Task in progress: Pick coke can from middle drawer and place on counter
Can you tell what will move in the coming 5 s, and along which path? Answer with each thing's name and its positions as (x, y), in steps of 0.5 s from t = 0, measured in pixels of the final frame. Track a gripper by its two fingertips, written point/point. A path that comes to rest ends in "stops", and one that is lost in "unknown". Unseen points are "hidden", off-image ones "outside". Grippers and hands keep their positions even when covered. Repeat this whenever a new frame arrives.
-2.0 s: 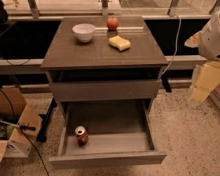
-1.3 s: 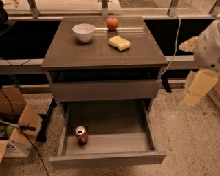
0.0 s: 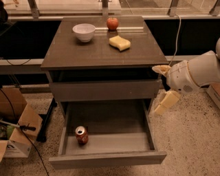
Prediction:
red coke can: (82, 135) (82, 135) (82, 135) (82, 135) (82, 135) (82, 135) (82, 135) (82, 135) (82, 135) (81, 135) (86, 133)
robot gripper with yellow fingers: (153, 68)/(155, 114) (143, 75)/(141, 117) (126, 85)/(121, 123) (115, 95)/(108, 129) (111, 100)/(105, 133) (107, 106)/(101, 137) (103, 115)/(97, 143) (98, 118)/(91, 144) (91, 119)/(84, 143) (82, 122)/(76, 141) (83, 122)/(78, 137)

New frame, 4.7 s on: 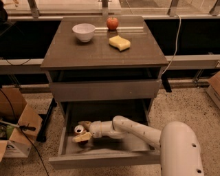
red coke can: (81, 134) (89, 132) (96, 130) (108, 122) (126, 106) (141, 89) (146, 71) (144, 70) (145, 57) (146, 45) (146, 42)
robot gripper with yellow fingers: (79, 123)/(74, 140) (86, 121)/(81, 136) (93, 119)/(88, 131) (103, 113)/(99, 123) (121, 95)/(116, 106) (134, 78)/(129, 89) (141, 59)/(134, 71) (139, 57)/(132, 69) (141, 44)/(132, 54) (144, 32)/(133, 41) (145, 30)/(135, 38)

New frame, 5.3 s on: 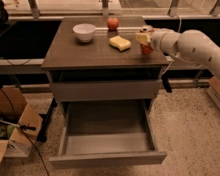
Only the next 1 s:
robot gripper with yellow fingers: (145, 29)/(136, 35) (145, 32)/(134, 38) (150, 33)/(132, 40)

